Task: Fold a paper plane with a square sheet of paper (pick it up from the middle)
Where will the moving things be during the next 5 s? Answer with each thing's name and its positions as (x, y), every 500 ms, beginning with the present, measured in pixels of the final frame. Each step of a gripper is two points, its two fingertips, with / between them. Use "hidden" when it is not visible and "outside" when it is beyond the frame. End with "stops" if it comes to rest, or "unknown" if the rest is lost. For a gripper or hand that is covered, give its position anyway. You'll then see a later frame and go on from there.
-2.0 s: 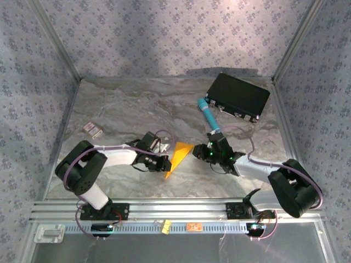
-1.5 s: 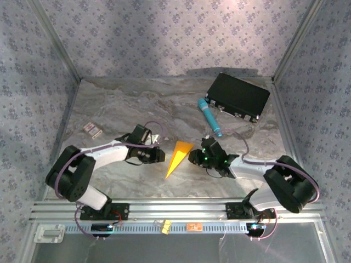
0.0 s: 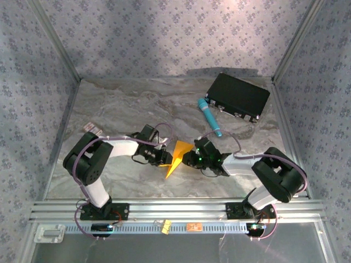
orange paper plane: (179, 155) (180, 155) (175, 152) (164, 150) (159, 151) (160, 151) (160, 151) (161, 151) (162, 151) (163, 151) (165, 150)
robot's left gripper: (170, 165)/(173, 164) (173, 166)/(175, 165) (173, 164)/(173, 164) (158, 158)/(158, 158) (156, 159)/(156, 160) (155, 159)/(157, 160) (156, 159)/(158, 159) (156, 160)/(158, 160) (157, 160)/(160, 160) (157, 160)/(161, 160) (160, 160)/(163, 160)

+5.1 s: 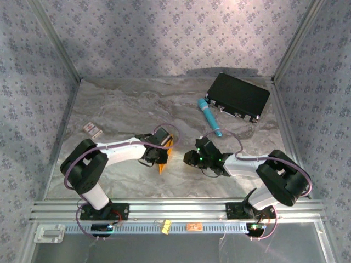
robot's left gripper: (160, 159)/(163, 160) (160, 158)/(161, 158) (161, 158)/(163, 158) (161, 158)/(163, 158) (161, 159)/(164, 159) (161, 159)/(165, 159) (161, 158)/(167, 159) (160, 158)/(167, 158) (160, 158)/(168, 158) (159, 158)/(168, 158) (160, 154)/(171, 154)
robot's right gripper: (185, 159)/(188, 160) (185, 159)/(188, 160) (185, 158)/(188, 160) (185, 158)/(188, 160) (185, 158)/(188, 159) (185, 157)/(188, 158) (187, 156)/(191, 157) (189, 157)/(192, 158) stops

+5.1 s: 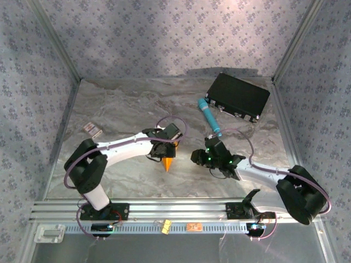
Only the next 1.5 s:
robot's left gripper: (159, 153)/(170, 152) (123, 139)/(143, 134) (91, 136)/(110, 128) (93, 129)/(112, 126)
robot's right gripper: (192, 156)/(196, 157) (213, 130)/(228, 133) (239, 133)/(256, 135) (233, 129)/(250, 129)

